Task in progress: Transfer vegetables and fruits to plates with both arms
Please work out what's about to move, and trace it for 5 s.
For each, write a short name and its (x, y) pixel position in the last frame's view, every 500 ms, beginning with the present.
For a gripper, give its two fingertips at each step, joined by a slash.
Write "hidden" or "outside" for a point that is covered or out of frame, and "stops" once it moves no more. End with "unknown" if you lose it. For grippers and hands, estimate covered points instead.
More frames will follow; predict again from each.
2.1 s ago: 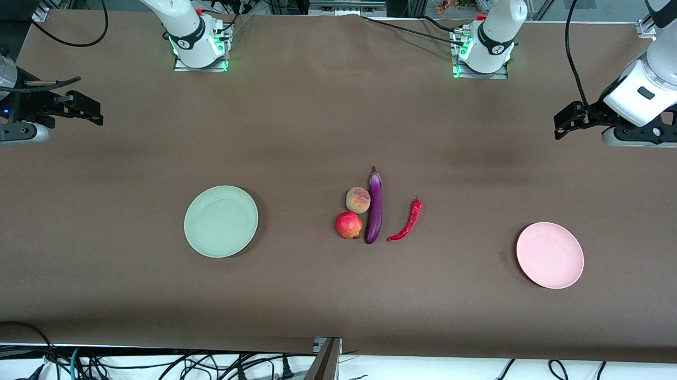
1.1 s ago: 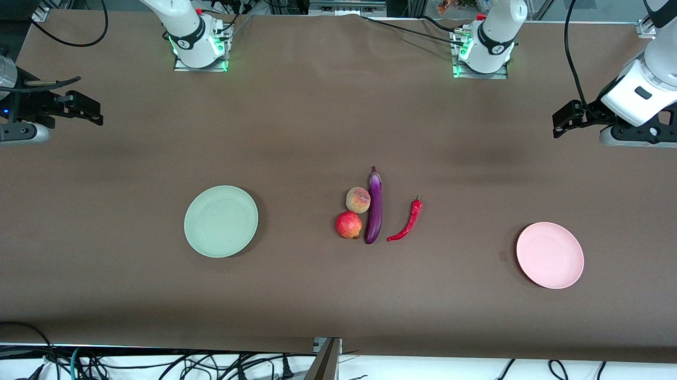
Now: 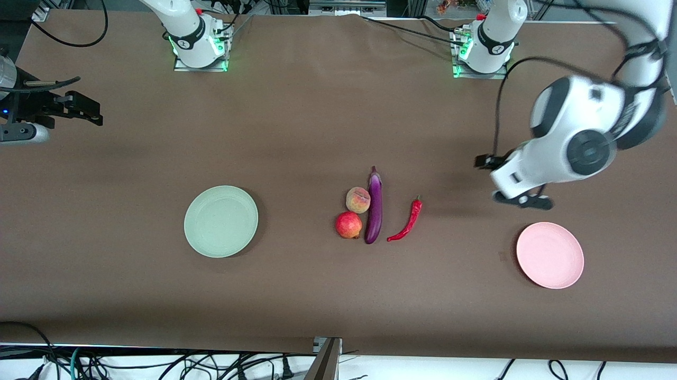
red chili pepper: (409, 222) (409, 222) (409, 222) (409, 224) (442, 230) (494, 241) (546, 253) (551, 259) stops
robot's left gripper: (484, 163)/(518, 169) (413, 200)/(442, 201) (396, 210)/(423, 212) (402, 216)/(414, 217) (439, 219)/(445, 219) (525, 230)/(531, 231) (561, 245)/(567, 248) (552, 250)/(570, 262) (565, 243)/(599, 263) (595, 202)/(635, 220) (580, 168)/(624, 176)
robot's right gripper: (56, 124)/(100, 122) (56, 125)/(100, 123) (57, 126)/(101, 123) (58, 127)/(102, 125) (61, 129)/(104, 127) (89, 147)/(129, 143) (174, 178)/(209, 177) (283, 190)/(312, 197) (321, 190)/(347, 199) (337, 192)/(363, 200) (341, 196)/(366, 203)

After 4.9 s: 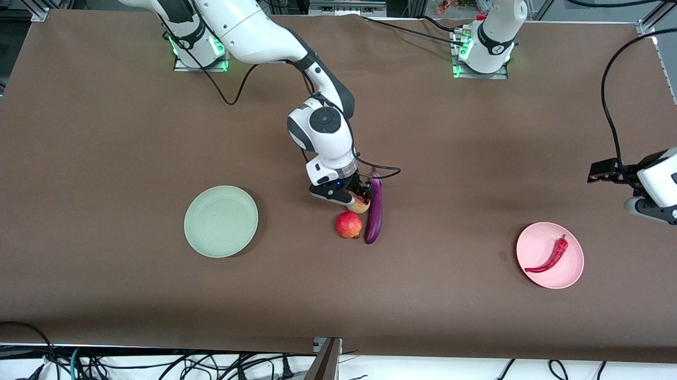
peach: (358, 201) (358, 202) (352, 202) (316, 194) (253, 204) (210, 215) (209, 219) (208, 221) (200, 223) hidden hidden
robot's left gripper: (590, 178)/(632, 190) (559, 156)/(603, 158) (574, 149)/(619, 147) (565, 143)/(610, 142) (565, 143)/(610, 142) (565, 143)/(610, 142) (564, 143)/(609, 142) stops
robot's right gripper: (340, 195)/(366, 202) (344, 199)/(367, 205) (345, 203)/(364, 208) (318, 187)/(339, 193) (234, 213)/(257, 216) (188, 220)/(211, 223) (194, 223)/(216, 225) (194, 225)/(217, 227) (189, 229)/(218, 231) (187, 227)/(218, 229) (202, 224)/(234, 224)

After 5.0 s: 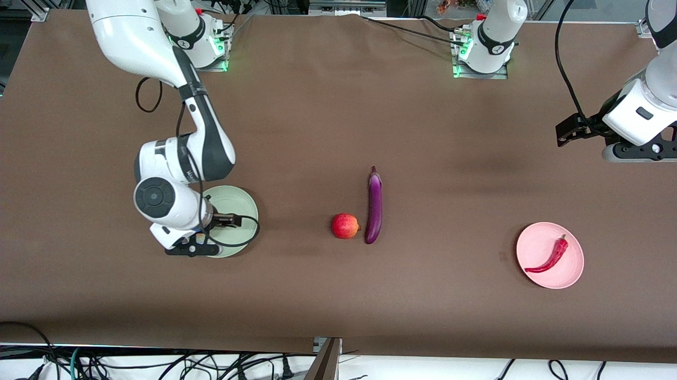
red pomegranate: (345, 226) (345, 226) (345, 226) (345, 226) (345, 226) (345, 226) (345, 227) (330, 229) (278, 223) (238, 217) (227, 217)
robot's left gripper: (560, 142)/(604, 142) (560, 142)/(604, 142) (552, 143)/(595, 144) (550, 145)/(593, 145) (550, 145)/(593, 145) (549, 145)/(592, 145) (549, 145)/(592, 145) (549, 145)/(591, 145) (507, 146)/(545, 150) (445, 193)/(476, 196) (380, 214)/(409, 217)
robot's right gripper: (202, 224)/(234, 224) (250, 212)/(280, 216) (300, 211)/(328, 218) (323, 215)/(350, 220) (330, 215)/(357, 219) (331, 220)/(358, 222) (333, 225)/(356, 226) (322, 227)/(346, 230) (261, 220)/(287, 223) (221, 216)/(247, 219) (213, 216)/(238, 219)

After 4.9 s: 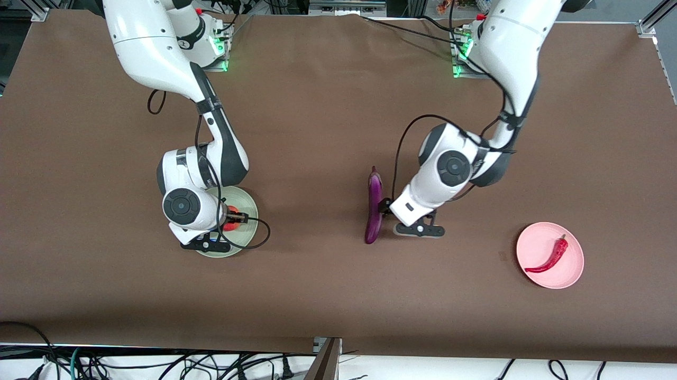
purple eggplant: (374, 206) (387, 210) (399, 214) (453, 217) (538, 225) (559, 232) (559, 236) stops
robot's left gripper: (386, 213)/(414, 216) (363, 210)/(389, 214) (378, 217)/(389, 218) (442, 224)/(454, 224) (535, 228)/(547, 232) (557, 237)/(570, 243) (546, 233)/(577, 248) (556, 218)/(593, 234) (567, 163)/(609, 173) (560, 151)/(602, 152) (585, 133)/(628, 132)
robot's right gripper: (213, 216)/(238, 219) (207, 216)/(236, 220) (179, 212)/(212, 210) (121, 184)/(158, 179) (82, 159)/(122, 155) (67, 138)/(112, 133) (45, 119)/(92, 114) (55, 117)/(100, 113) (60, 118)/(104, 115) stops

